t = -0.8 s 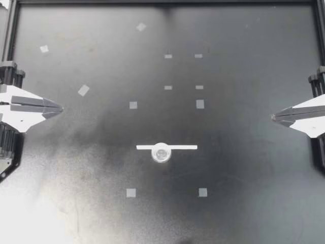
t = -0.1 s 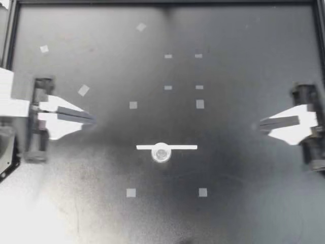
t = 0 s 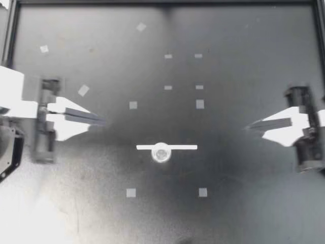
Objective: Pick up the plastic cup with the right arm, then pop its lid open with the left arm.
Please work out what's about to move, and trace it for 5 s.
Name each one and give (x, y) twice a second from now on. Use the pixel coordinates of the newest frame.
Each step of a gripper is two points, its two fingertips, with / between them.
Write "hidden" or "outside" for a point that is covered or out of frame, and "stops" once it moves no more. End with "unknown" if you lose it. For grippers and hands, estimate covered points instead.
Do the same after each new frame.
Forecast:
clear plastic cup: (161, 153) (161, 153) (161, 153) (161, 153) (161, 153) (161, 153) (161, 154) (159, 156) (159, 158) (160, 159) (169, 160)
clear plastic lid: (161, 152) (161, 152) (161, 152) (161, 152) (161, 152) (161, 153) (159, 154) (155, 156) (155, 157) (155, 159) (165, 159)
robot's left gripper: (97, 121)/(97, 121) (134, 138)/(134, 138) (150, 149)/(150, 150) (155, 153)/(155, 153) (156, 153)/(156, 153) (153, 154)/(153, 154) (150, 155)/(150, 155) stops
robot's right gripper: (253, 127)/(252, 127) (217, 153)/(215, 131) (191, 170)/(190, 144) (179, 173)/(179, 147) (174, 174)/(174, 148) (174, 172)/(174, 147) (170, 169)/(171, 144) (165, 170)/(165, 144) (161, 170)/(161, 146) (163, 171)/(163, 147) (164, 163)/(164, 153)

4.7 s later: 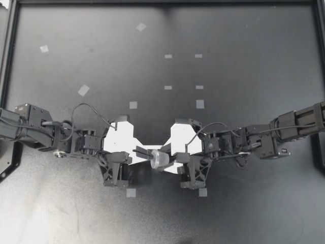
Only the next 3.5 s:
clear plastic cup: (160, 160) (175, 160) (191, 160) (194, 161) (175, 161) (175, 154) (176, 151) (178, 156)
clear plastic lid: (155, 159) (172, 159) (190, 160) (193, 161) (175, 161) (172, 148) (159, 120) (155, 119)
robot's left gripper: (149, 156)/(149, 156) (149, 155)/(149, 155) (123, 133)/(123, 133) (138, 136)/(136, 144) (159, 146)/(159, 153) (163, 151)/(160, 160) (162, 146)/(153, 158) (151, 125)/(136, 143)
robot's right gripper: (164, 169)/(164, 149) (164, 163)/(163, 153) (191, 159)/(189, 147) (195, 167)/(193, 153) (179, 168)/(176, 155) (174, 158)/(173, 145) stops

